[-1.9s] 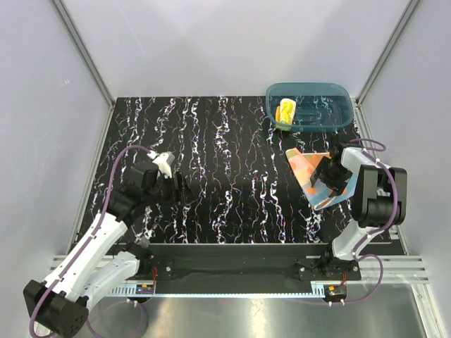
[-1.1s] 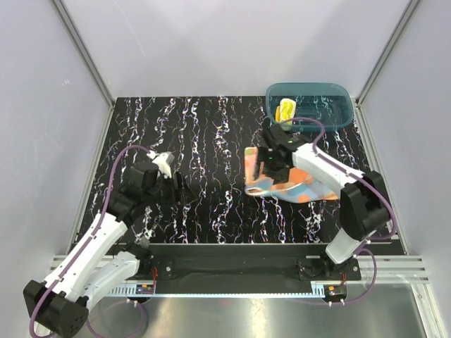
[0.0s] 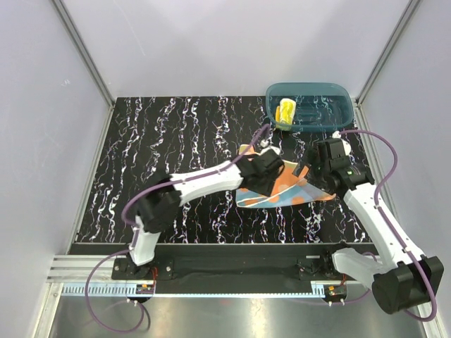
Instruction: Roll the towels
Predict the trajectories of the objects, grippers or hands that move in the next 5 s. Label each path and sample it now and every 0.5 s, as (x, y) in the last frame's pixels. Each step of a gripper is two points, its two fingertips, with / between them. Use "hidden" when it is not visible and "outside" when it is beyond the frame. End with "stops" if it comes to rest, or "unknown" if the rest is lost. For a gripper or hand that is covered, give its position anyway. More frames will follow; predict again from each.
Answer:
orange polka-dot towel: (278, 183) (278, 183) (278, 183) (278, 182) (263, 179) (249, 183) (236, 188) (232, 186) (232, 181) (231, 193) (227, 205)
robot's left gripper: (256, 187)/(267, 191) (259, 192)/(270, 197) (261, 192)/(267, 195) (261, 192)/(261, 192) (208, 178)/(208, 178) (176, 201)/(176, 201) (174, 203)/(174, 203) (173, 202)/(173, 202) (170, 182)/(170, 182) (162, 197)/(162, 197) (159, 211)/(172, 203)
robot's right gripper: (295, 173)/(317, 185) (298, 177)/(321, 189) (299, 179)/(321, 190) (298, 180)/(321, 191) (290, 183)/(311, 193) (279, 177)/(294, 183) (275, 171)/(286, 176) (282, 174)/(282, 174) (288, 137)/(288, 137) (293, 193)/(308, 200) (286, 183)/(302, 192)

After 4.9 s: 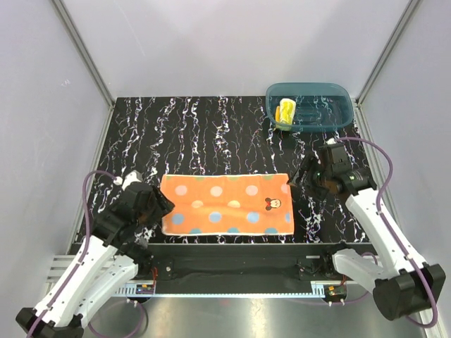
orange polka-dot towel: (228, 205) (226, 205) (226, 201) (232, 187) stops
robot's left gripper: (160, 212)/(173, 204) (162, 199)/(179, 191) (173, 193)/(188, 186) (180, 176)/(194, 170) (165, 166)/(180, 159) (161, 197)/(177, 187) (158, 219)/(171, 207) (163, 219)/(170, 212) (166, 215)/(167, 215) (166, 213)/(166, 213) (166, 212)/(166, 212)
robot's right gripper: (288, 183)/(304, 192) (274, 184)/(288, 191) (268, 176)/(280, 181) (278, 163)/(290, 168) (279, 146)/(292, 151) (285, 161)/(304, 169) (286, 165)/(305, 173) (290, 169)/(310, 178) (292, 178)/(311, 189) (292, 206)/(304, 215) (294, 208)/(298, 211)

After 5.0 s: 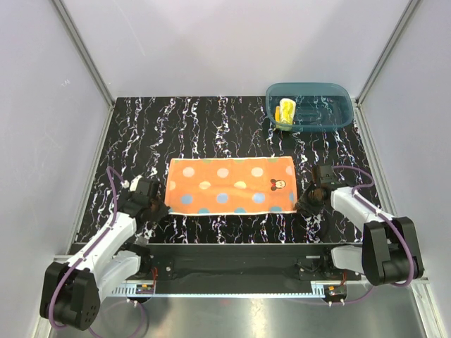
robot's left gripper: (166, 212)/(166, 212) (165, 208)/(165, 208) (162, 208)/(162, 208) (162, 191)/(162, 191) (165, 179)/(165, 179) (170, 170)/(170, 170) (170, 170)/(173, 169) (154, 161)/(170, 154) (176, 189)/(187, 183) (178, 190)/(187, 185) (173, 190)/(182, 185)
robot's right gripper: (294, 208)/(297, 211) (295, 206)/(295, 206) (300, 201)/(300, 201) (301, 189)/(301, 189) (301, 175)/(301, 175) (299, 169)/(299, 169) (298, 171)/(298, 171) (293, 149)/(310, 160) (241, 171)/(241, 171) (209, 195)/(209, 195) (220, 199)/(220, 199)

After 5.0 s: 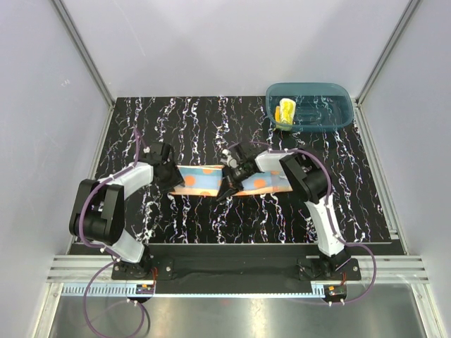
orange polka-dot towel: (233, 180) (230, 179) (227, 178) (226, 177) (221, 178) (221, 178) (222, 177) (233, 177) (258, 177) (247, 177) (240, 177)
robot's left gripper: (174, 190)/(183, 185) (168, 189)/(177, 184) (167, 190)/(175, 185) (165, 190)/(175, 185) (156, 181)/(176, 171) (142, 173)/(166, 166) stops
robot's right gripper: (218, 199)/(218, 199) (249, 199)/(249, 199) (274, 193)/(274, 193) (294, 190)/(294, 190) (287, 178)/(299, 187) (281, 184)/(288, 191) (279, 180)/(283, 184) (296, 181)/(296, 181) (321, 164)/(321, 164) (275, 153)/(275, 153) (240, 162)/(240, 162)

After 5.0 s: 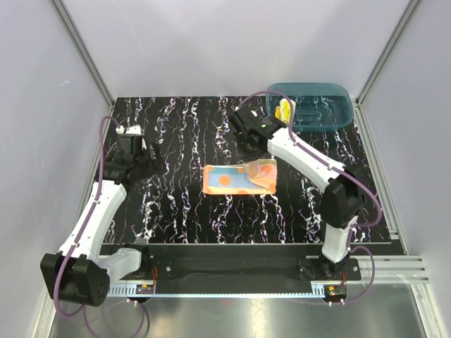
orange polka-dot towel: (240, 177) (237, 178) (235, 178) (235, 178) (237, 179) (239, 180) (239, 181) (242, 184) (243, 184) (238, 184) (234, 186)
robot's left gripper: (139, 173)/(163, 167) (139, 173)/(163, 167) (141, 173)/(164, 167) (185, 172)/(205, 170) (208, 171)/(225, 169) (210, 177)/(218, 176) (198, 174)/(208, 174) (200, 171)/(213, 170) (212, 188)/(220, 188) (209, 192)/(216, 191) (194, 183)/(210, 182)
robot's right gripper: (244, 161)/(244, 161) (218, 174)/(222, 174) (203, 178)/(222, 172) (258, 177)/(263, 177) (263, 191)/(266, 191) (264, 193)/(267, 194) (262, 194)/(266, 195) (259, 187)/(267, 188) (260, 197)/(260, 197) (262, 205)/(263, 205) (252, 181)/(252, 181)

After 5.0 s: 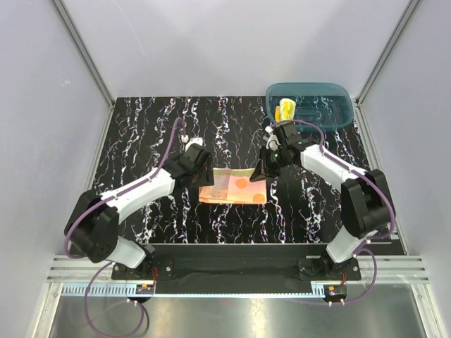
orange polka-dot towel: (233, 186) (235, 186) (229, 185) (221, 184) stops
robot's left gripper: (194, 181)/(211, 180) (211, 195)/(224, 193) (199, 187)/(210, 184) (184, 181)/(196, 178) (182, 186)/(194, 183) (178, 184)/(192, 181) (176, 149)/(201, 147) (192, 172)/(216, 175) (222, 196)/(243, 205) (236, 197)/(252, 206) (238, 202)/(245, 206)
robot's right gripper: (251, 180)/(251, 180) (257, 194)/(257, 194) (251, 195)/(251, 195) (240, 178)/(240, 178) (249, 179)/(249, 179) (251, 174)/(254, 176) (264, 148)/(280, 151) (278, 161)/(297, 168) (284, 166)/(304, 173) stops

